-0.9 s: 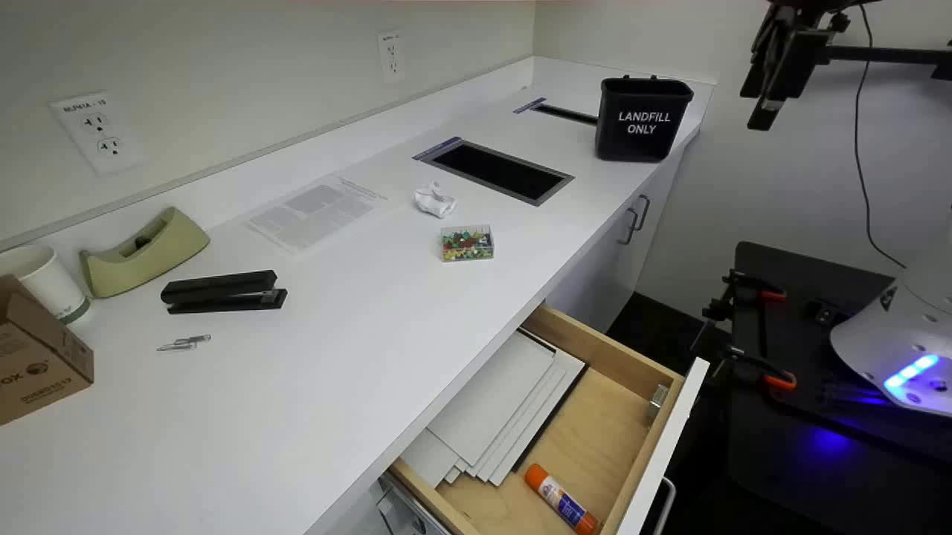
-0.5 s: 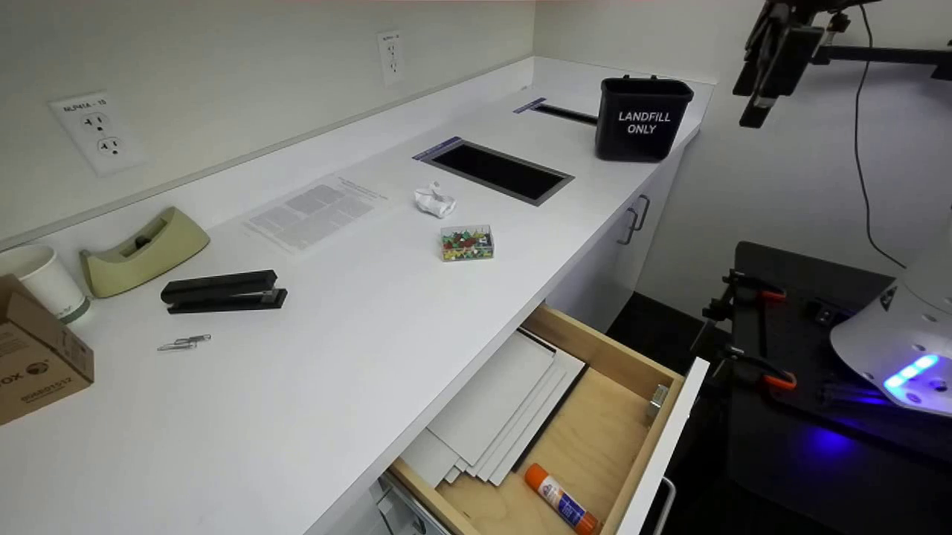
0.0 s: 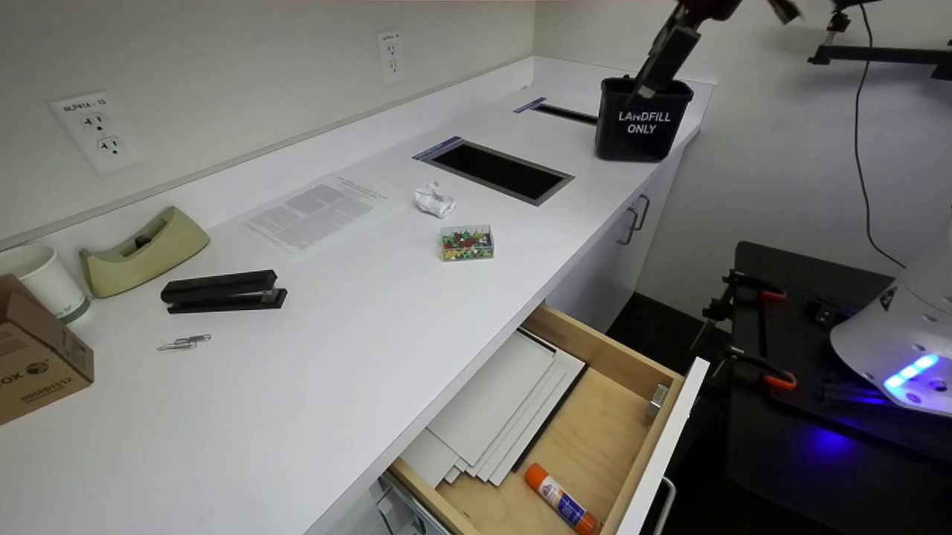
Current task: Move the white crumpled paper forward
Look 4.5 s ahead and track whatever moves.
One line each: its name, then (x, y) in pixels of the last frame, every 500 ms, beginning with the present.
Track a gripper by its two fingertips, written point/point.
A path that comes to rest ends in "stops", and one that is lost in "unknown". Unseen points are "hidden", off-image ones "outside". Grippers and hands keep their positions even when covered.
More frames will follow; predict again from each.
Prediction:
white crumpled paper: (434, 201) (434, 201) (434, 201) (434, 201) (434, 201) (434, 201) (428, 199) (402, 200) (380, 245) (369, 296)
gripper: (637, 88)/(631, 112) (599, 109)/(587, 132) (575, 115)/(552, 130) (513, 157)/(481, 166) (473, 179)/(439, 187) (442, 191)/(422, 196) (424, 193)/(422, 193) (404, 187)/(401, 188) (368, 232)/(366, 233) (361, 295)/(360, 296)

